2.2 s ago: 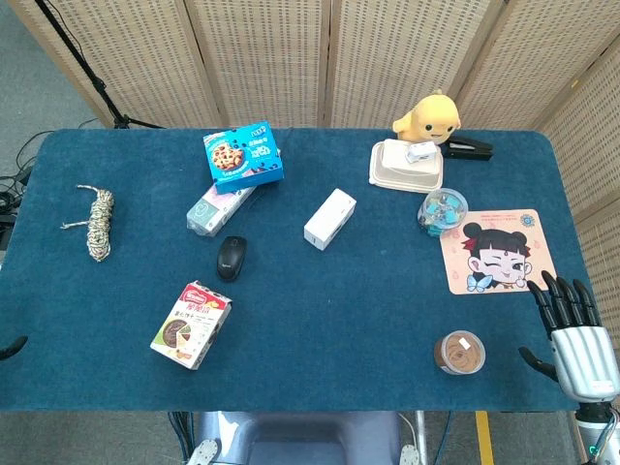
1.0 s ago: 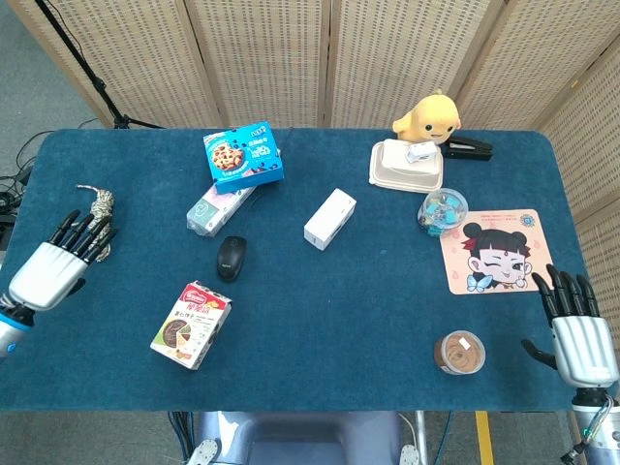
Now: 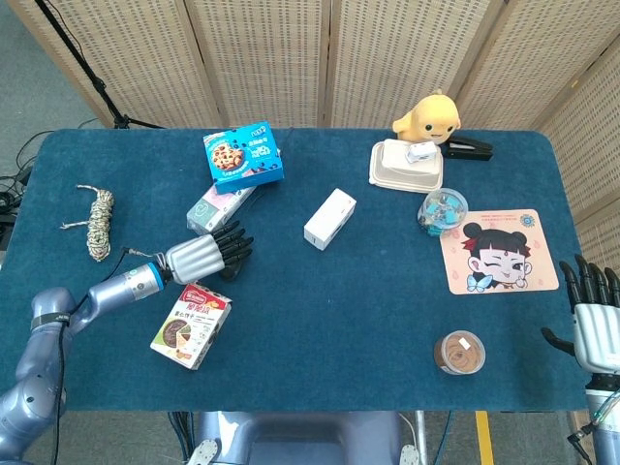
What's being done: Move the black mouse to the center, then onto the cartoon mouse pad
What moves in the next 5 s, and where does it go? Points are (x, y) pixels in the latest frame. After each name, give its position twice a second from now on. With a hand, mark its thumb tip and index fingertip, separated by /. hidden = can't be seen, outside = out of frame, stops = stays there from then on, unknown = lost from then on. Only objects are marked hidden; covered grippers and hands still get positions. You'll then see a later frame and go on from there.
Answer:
black mouse: (232, 258) (232, 258) (237, 257) (268, 263) (320, 282) (350, 299) (360, 298) (365, 295) stops
left robot hand: (232, 270)/(252, 250) (240, 268)/(268, 256) (243, 270)/(261, 261) (268, 278)/(283, 272) (318, 299)/(331, 295) (348, 316)/(361, 312) (362, 315)/(375, 308) (372, 311)/(393, 297) (360, 287)/(386, 273) (285, 269)/(318, 239) (172, 278)/(186, 221)
right robot hand: (542, 329)/(561, 262) (546, 328)/(567, 261) (545, 329)/(566, 261) (546, 330)/(567, 262) (550, 330)/(573, 262) (552, 330)/(578, 262) (553, 330)/(579, 262) (555, 331)/(581, 262) (550, 333)/(574, 264) (543, 334)/(565, 265) (517, 327)/(532, 258)

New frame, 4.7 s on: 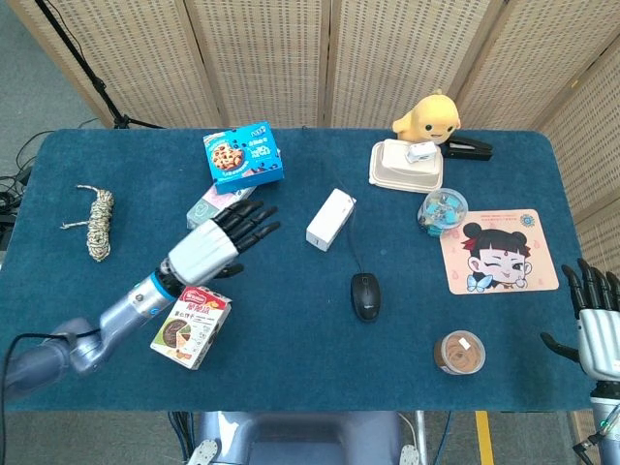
black mouse: (365, 296) (365, 296) (365, 296) (365, 296) (365, 296) hidden (382, 289) (382, 288) (379, 285) (392, 259) (467, 211)
left robot hand: (243, 267)/(280, 225) (124, 286)/(123, 219) (91, 290)/(78, 217) (82, 288)/(66, 214) (84, 288)/(67, 214) (84, 288)/(67, 213) (85, 289)/(70, 214) (86, 289)/(71, 215) (86, 290)/(72, 216) (88, 292)/(77, 217) (94, 298)/(87, 226)
right robot hand: (541, 334)/(562, 265) (502, 323)/(511, 254) (424, 334)/(408, 268) (371, 332)/(346, 270) (343, 320)/(316, 261) (359, 307)/(337, 253) (375, 304)/(362, 248) (377, 305)/(371, 257) (374, 303)/(371, 262) (383, 277)/(385, 238) (451, 228)/(463, 191)

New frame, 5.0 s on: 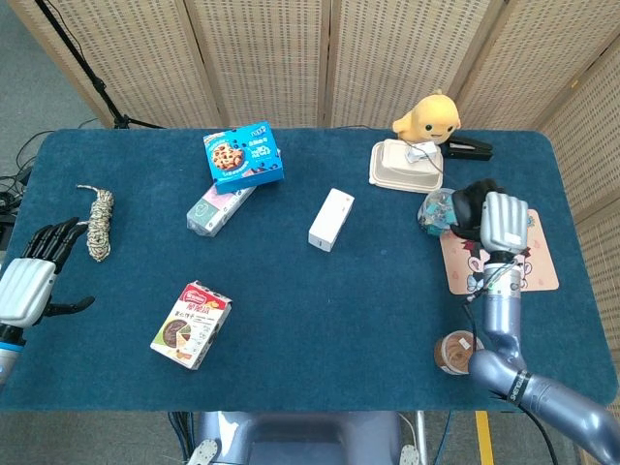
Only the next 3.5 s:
black mouse: (467, 211) (518, 236) (501, 248) stops
left robot hand: (94, 298)/(87, 226) (99, 299)/(95, 227) (97, 299)/(92, 227) (97, 299)/(92, 227) (96, 298)/(92, 227) (97, 299)/(92, 227) (95, 303)/(91, 231) (82, 319)/(71, 246)
right robot hand: (451, 228)/(463, 191) (510, 252)/(518, 212) (485, 259)/(499, 224) (482, 263)/(497, 232) (480, 264)/(495, 233) (474, 251)/(497, 214) (444, 275)/(467, 213) (473, 320)/(478, 252)

